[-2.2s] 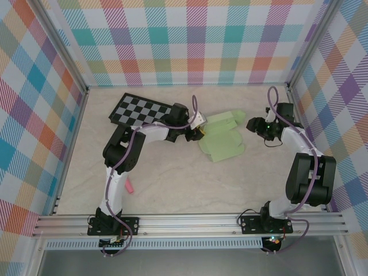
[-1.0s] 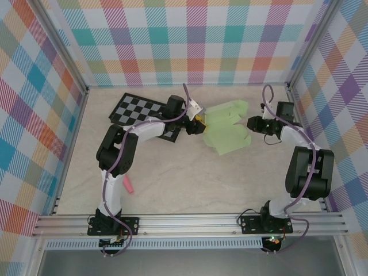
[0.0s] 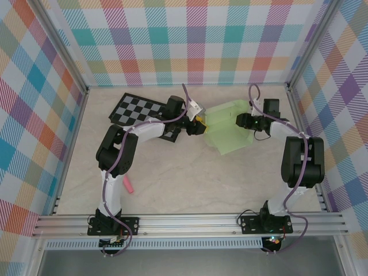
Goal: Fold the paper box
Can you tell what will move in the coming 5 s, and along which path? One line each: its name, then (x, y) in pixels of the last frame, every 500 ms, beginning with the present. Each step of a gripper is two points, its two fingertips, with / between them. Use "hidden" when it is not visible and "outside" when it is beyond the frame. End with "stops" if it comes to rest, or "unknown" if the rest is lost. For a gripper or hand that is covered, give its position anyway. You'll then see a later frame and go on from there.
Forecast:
light green paper box: (228, 125) (227, 126) (228, 126) (227, 128) (227, 130) (228, 130) (229, 132) (228, 132) (228, 133) (228, 135) (225, 136)
robot's right gripper: (237, 120)/(242, 121) (239, 118)/(244, 119) (239, 118)/(241, 119) (231, 121)/(233, 121) (225, 127)/(230, 124) (219, 128)/(223, 124) (218, 134)/(222, 130) (239, 115)/(246, 111) (269, 116)/(275, 117) (247, 118)/(252, 114) (241, 121)/(245, 115)

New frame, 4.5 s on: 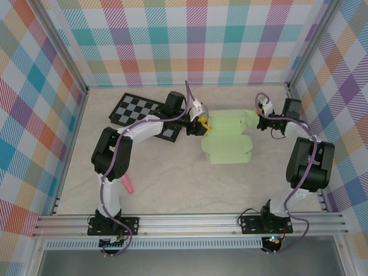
light green paper box: (228, 135) (225, 136) (223, 137) (221, 139) (222, 136) (223, 135) (223, 133) (225, 130) (227, 129) stops
robot's right gripper: (247, 118)/(251, 114) (241, 121)/(245, 115) (240, 123)/(245, 116) (240, 127)/(245, 119) (238, 130)/(242, 122) (236, 126)/(240, 118) (228, 123)/(234, 117) (229, 114)/(232, 113) (232, 112)/(233, 112) (233, 112)/(236, 111) (232, 110)/(239, 108)

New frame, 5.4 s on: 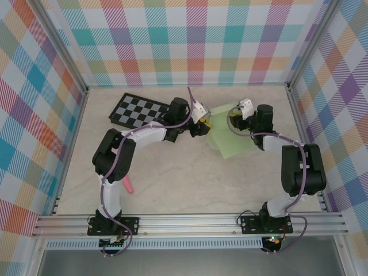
light green paper box: (229, 129) (226, 129) (228, 126) (227, 124) (227, 122) (229, 121) (229, 122) (230, 125) (224, 129) stops
robot's right gripper: (232, 115)/(240, 110) (233, 122)/(241, 113) (236, 114)/(245, 107) (230, 112)/(235, 109) (232, 106)/(233, 105) (232, 106)/(234, 105) (230, 106)/(237, 105) (232, 110)/(241, 106) (232, 122)/(239, 113) (237, 116)/(246, 108) (228, 115)/(236, 111)

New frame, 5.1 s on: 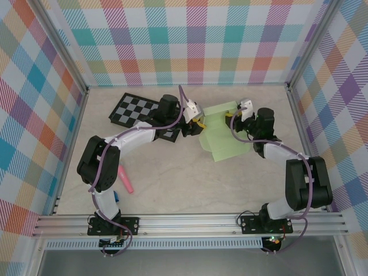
light green paper box: (224, 130) (225, 126) (224, 124) (224, 125) (226, 130) (226, 131) (222, 131) (222, 140) (222, 142) (223, 140) (219, 147)
robot's left gripper: (203, 121)/(205, 127) (204, 118)/(207, 124) (204, 119)/(207, 125) (202, 122)/(206, 127) (206, 124)/(210, 130) (207, 124)/(210, 130) (201, 122)/(204, 128) (205, 126)/(205, 133) (205, 128)/(205, 135) (205, 125)/(206, 133) (202, 130)/(202, 137)
robot's right gripper: (226, 114)/(234, 110) (232, 106)/(233, 105) (229, 106)/(231, 105) (226, 107)/(227, 107) (229, 113)/(235, 111) (233, 117)/(241, 112) (235, 126)/(243, 117) (236, 126)/(241, 114) (234, 129)/(236, 119) (233, 128)/(237, 120) (235, 135)/(238, 123)

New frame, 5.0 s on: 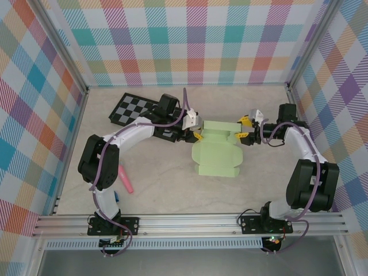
light green paper box: (219, 147) (217, 148) (216, 148) (216, 154) (213, 153) (214, 150) (215, 146) (215, 145) (215, 145) (215, 145) (213, 151)
robot's left gripper: (202, 130)/(202, 137) (202, 130)/(202, 138) (201, 129)/(202, 138) (193, 130)/(193, 143) (205, 116)/(207, 128) (211, 123)/(214, 132) (210, 125)/(213, 133) (214, 116)/(217, 125) (214, 112)/(218, 121) (215, 120)/(217, 128) (214, 124)/(216, 130)
robot's right gripper: (235, 135)/(238, 124) (230, 138)/(231, 128) (226, 137)/(228, 130) (225, 143)/(227, 137) (220, 142)/(222, 135) (223, 140)/(227, 131) (225, 142)/(235, 125) (239, 131)/(259, 125) (235, 134)/(248, 130) (225, 138)/(235, 134) (223, 142)/(236, 136)

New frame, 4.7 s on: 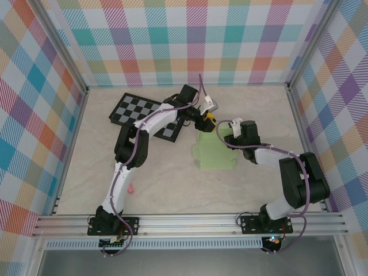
light green paper box: (216, 145) (213, 150) (212, 150) (211, 151) (208, 151) (206, 150) (206, 146) (207, 143) (207, 141) stops
robot's left gripper: (215, 122)/(217, 128) (214, 124)/(216, 130) (213, 125)/(215, 131) (209, 129)/(211, 134) (204, 129)/(207, 134) (203, 129)/(206, 134) (197, 128)/(201, 132) (192, 125)/(197, 128) stops
robot's right gripper: (227, 137)/(236, 134) (227, 137)/(242, 132) (244, 135)/(254, 142) (239, 134)/(249, 129) (228, 142)/(232, 131) (218, 142)/(221, 134) (211, 132)/(214, 127) (210, 127)/(213, 119) (207, 128)/(209, 121) (203, 125)/(203, 122) (201, 123)/(201, 122)

